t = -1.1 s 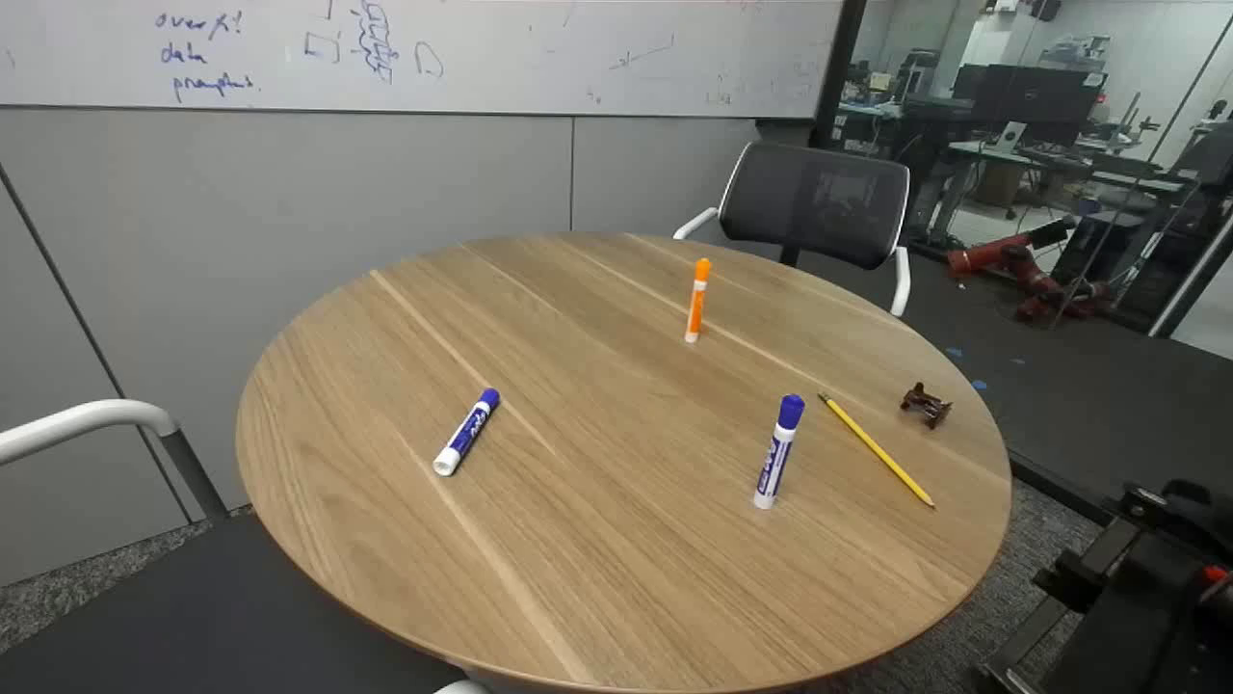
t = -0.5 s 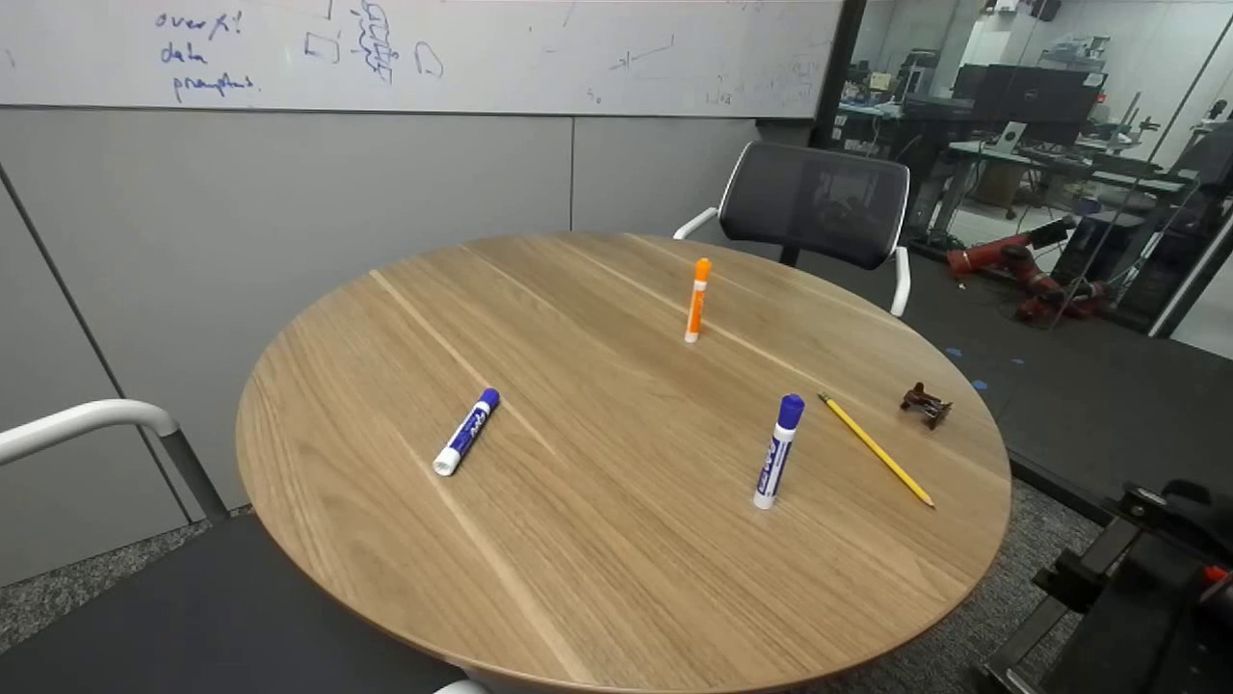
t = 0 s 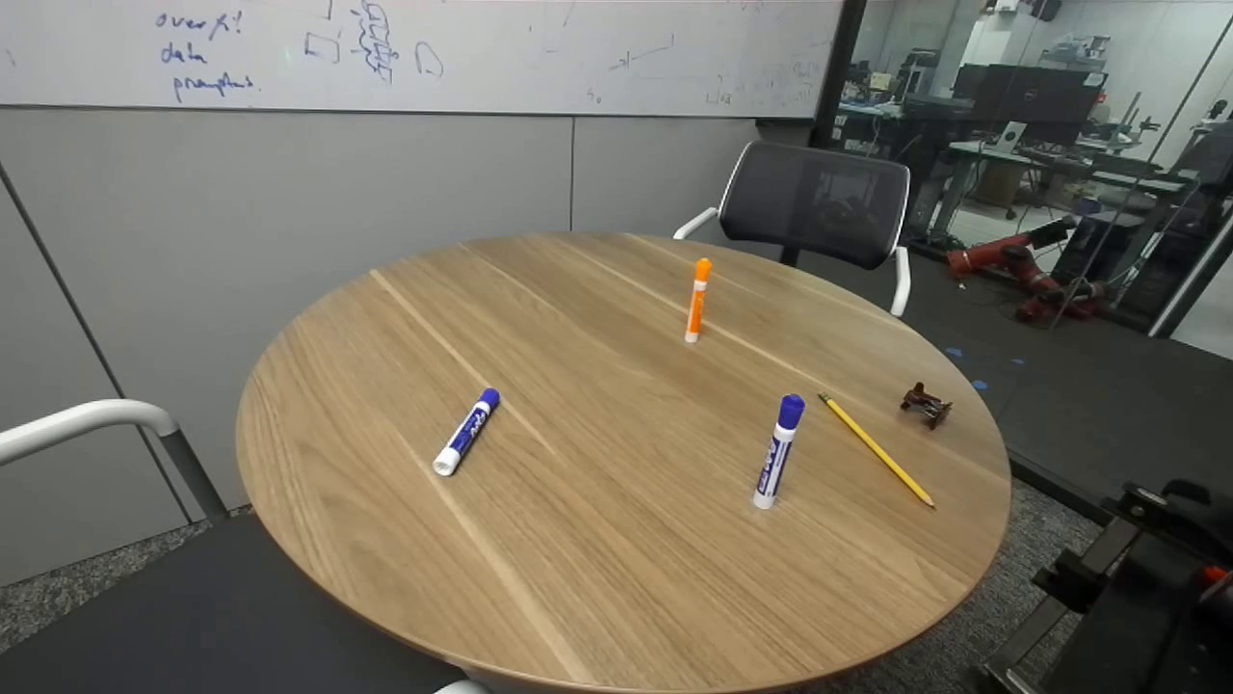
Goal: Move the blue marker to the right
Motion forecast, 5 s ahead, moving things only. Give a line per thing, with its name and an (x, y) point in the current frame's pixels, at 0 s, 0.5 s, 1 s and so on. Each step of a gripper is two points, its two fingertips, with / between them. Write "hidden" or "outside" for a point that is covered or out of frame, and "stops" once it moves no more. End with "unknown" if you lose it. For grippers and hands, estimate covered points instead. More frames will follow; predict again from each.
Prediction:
blue marker: (778, 451) (778, 451) (778, 451) (778, 451) (778, 451) (778, 451) (780, 449) (786, 373) (834, 254) (882, 253) (898, 285)
gripper: outside (1034, 259)/(991, 286) (888, 324)/(830, 358) (841, 379)/(779, 421) (829, 411)/(763, 456) (812, 414)/(755, 447) (786, 433)/(769, 443) (784, 360)/(768, 366) (849, 231)/(834, 232) (897, 246)/(883, 245) (910, 278)/(897, 277)

